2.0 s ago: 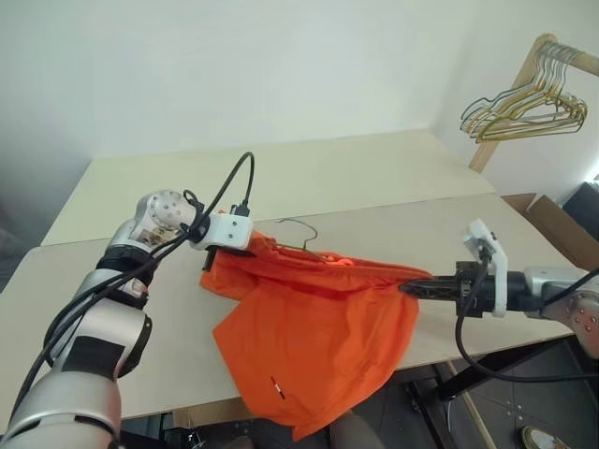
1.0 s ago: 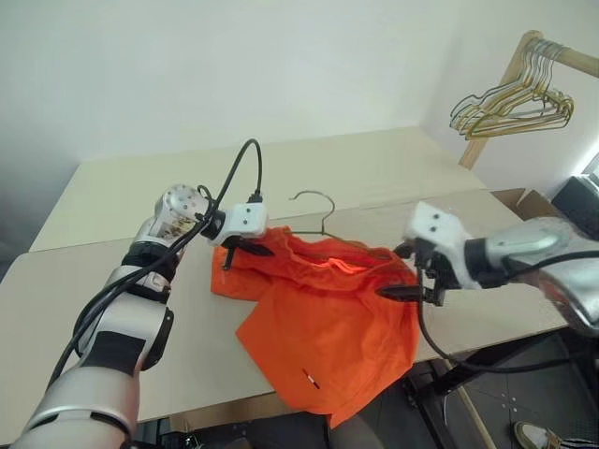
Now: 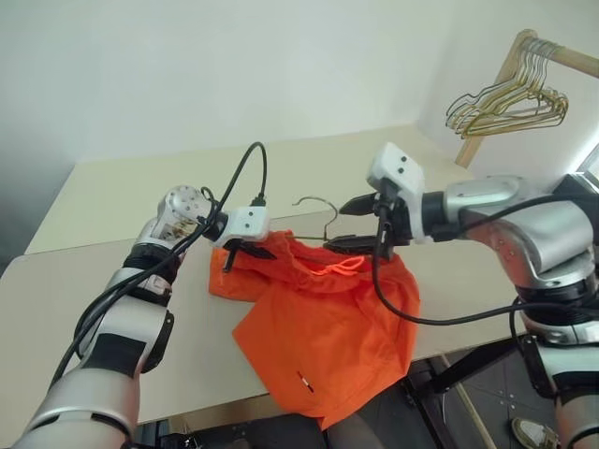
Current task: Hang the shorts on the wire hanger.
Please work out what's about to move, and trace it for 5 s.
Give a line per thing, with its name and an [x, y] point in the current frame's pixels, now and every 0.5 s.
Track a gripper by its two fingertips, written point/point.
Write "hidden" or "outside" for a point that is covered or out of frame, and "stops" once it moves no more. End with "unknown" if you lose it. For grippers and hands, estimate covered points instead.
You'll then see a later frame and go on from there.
orange shorts: [318, 320] [316, 320] [316, 319] [319, 317] [320, 316] [320, 315] [317, 313] [318, 313] [324, 312] [328, 311] [331, 310]
wire hanger: [323, 243] [322, 240] [323, 239] [329, 234] [333, 232] [337, 237] [340, 240] [340, 239] [340, 235] stops
left gripper: [277, 258]/[277, 254] [275, 258]/[275, 254] [267, 257]/[273, 229] [242, 273]/[249, 238] [247, 255]/[248, 251] [239, 241]/[238, 238] [223, 243]/[222, 240] [237, 254]/[241, 224] [266, 262]/[274, 223] [278, 267]/[283, 235] [287, 253]/[287, 249]
right gripper: [322, 245]/[338, 211] [315, 243]/[318, 239] [316, 242]/[318, 239] [322, 238]/[324, 235] [326, 236]/[328, 233] [329, 240]/[331, 238] [331, 244]/[333, 241] [331, 243]/[333, 240] [333, 240]/[335, 237] [332, 237]/[334, 234] [332, 238]/[336, 227]

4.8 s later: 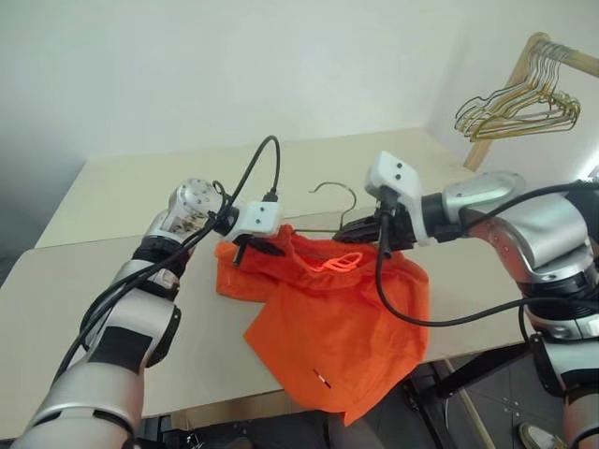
orange shorts: [328, 311] [335, 308] [336, 303] [336, 300] [334, 298] [375, 291] [427, 283] [487, 278] [542, 287] [554, 296] [559, 302]
wire hanger: [340, 235] [340, 228] [338, 222] [338, 216] [341, 208] hidden hidden hidden hidden hidden hidden
left gripper: [285, 254]/[285, 250] [289, 252]/[289, 247] [287, 248]/[287, 243] [287, 247]/[286, 240] [287, 250]/[286, 231] [313, 235]/[305, 209] [346, 216]/[330, 184] [370, 202]/[348, 165] [364, 207]/[344, 168] [360, 207]/[340, 166] [355, 207]/[335, 166]
right gripper: [331, 239]/[334, 235] [332, 238]/[340, 216] [367, 255]/[378, 224] [383, 266]/[395, 230] [379, 261]/[387, 241] [424, 266]/[431, 253] [482, 274]/[488, 265] [529, 281]/[533, 275] outside outside outside

